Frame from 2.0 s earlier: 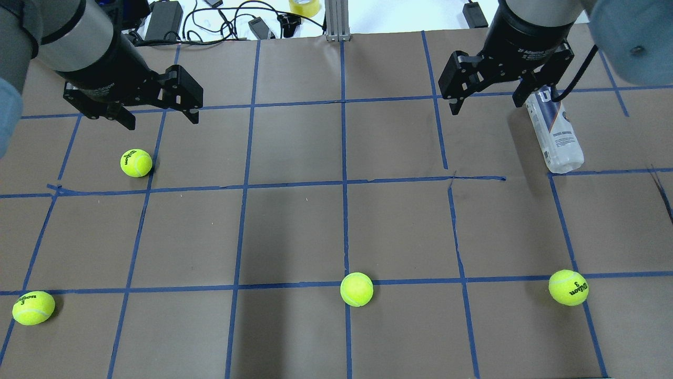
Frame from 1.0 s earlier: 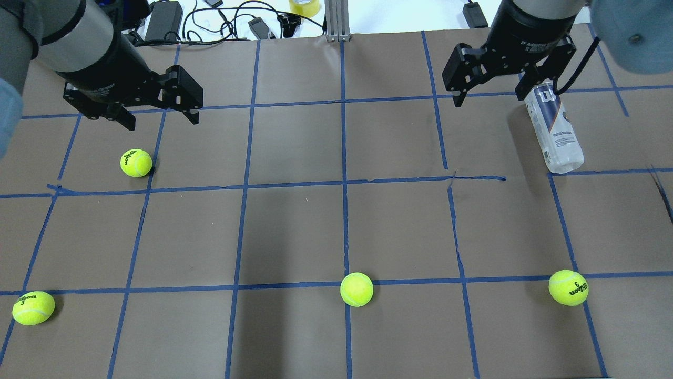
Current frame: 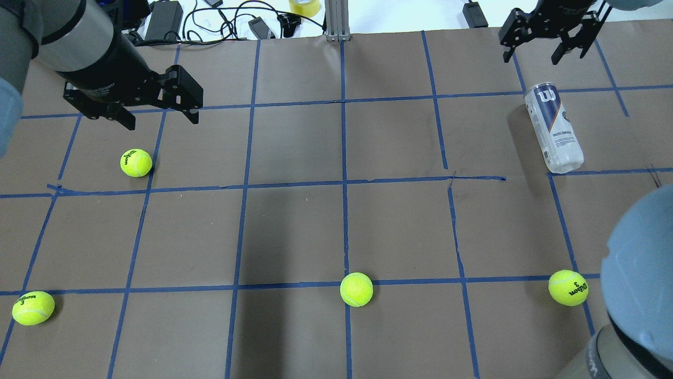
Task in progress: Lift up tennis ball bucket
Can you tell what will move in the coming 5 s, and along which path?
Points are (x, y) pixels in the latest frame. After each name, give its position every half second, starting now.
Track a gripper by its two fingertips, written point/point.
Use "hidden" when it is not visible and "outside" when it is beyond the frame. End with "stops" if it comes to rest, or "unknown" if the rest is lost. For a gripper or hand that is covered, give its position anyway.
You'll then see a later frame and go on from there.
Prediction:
white and blue tennis ball can: (554, 127) (554, 127) (554, 127) (554, 128) (555, 128) (551, 118) (508, 110) (437, 112) (392, 131) (348, 149) (326, 162)
robot's right gripper: (512, 58)/(556, 60) (537, 72)/(575, 70) (528, 87)/(562, 83) (523, 99)/(556, 95) (531, 105)/(559, 100) (522, 92)/(548, 86) (469, 85)/(492, 74) (392, 98)/(409, 79) (338, 129)/(345, 105) (306, 157)/(307, 132) (286, 177)/(283, 151)

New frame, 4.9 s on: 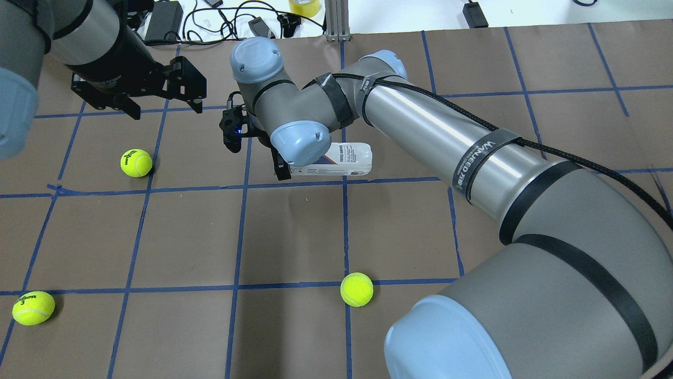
white and blue tennis ball can: (328, 159) (320, 169) (315, 174) (311, 178) stops
robot's left gripper: (143, 116)/(199, 109) (141, 115)/(197, 108) (141, 116)/(197, 109) (135, 113)/(193, 106) (133, 113)/(192, 106) (147, 127)/(201, 120) (179, 169)/(225, 162) (207, 185)/(248, 177) (241, 175)/(276, 167) (259, 181)/(288, 171) (260, 178)/(287, 167)
robot's right gripper: (288, 174)/(285, 149) (282, 185)/(279, 161) (278, 193)/(274, 161) (310, 157)/(309, 125) (369, 111)/(378, 79) (451, 67)/(483, 39) (467, 62)/(518, 45) (445, 75)/(499, 67) (455, 95)/(512, 93) (459, 96)/(516, 93) (463, 95)/(520, 89)

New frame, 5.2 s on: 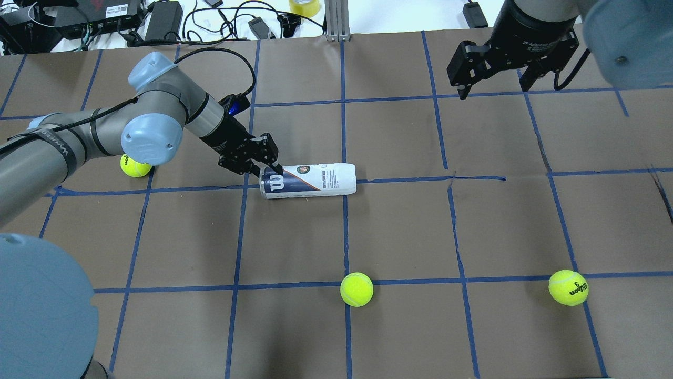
white and blue tennis ball can: (308, 180) (317, 178) (306, 160) (294, 140) (284, 125) (278, 118) (282, 114) stops
robot's left gripper: (264, 177)/(284, 169) (277, 168)/(283, 164) (278, 143)/(282, 141) (278, 115)/(280, 113) (268, 90)/(271, 89) (278, 89)/(280, 89) (287, 91)/(290, 92) (291, 95)/(294, 95) (280, 90)/(304, 93) (254, 81)/(303, 86) (196, 127)/(253, 127)
robot's right gripper: (463, 94)/(520, 87) (463, 94)/(520, 86) (464, 94)/(520, 84) (464, 91)/(521, 82) (466, 88)/(522, 78) (469, 87)/(526, 76) (476, 84)/(532, 69) stops

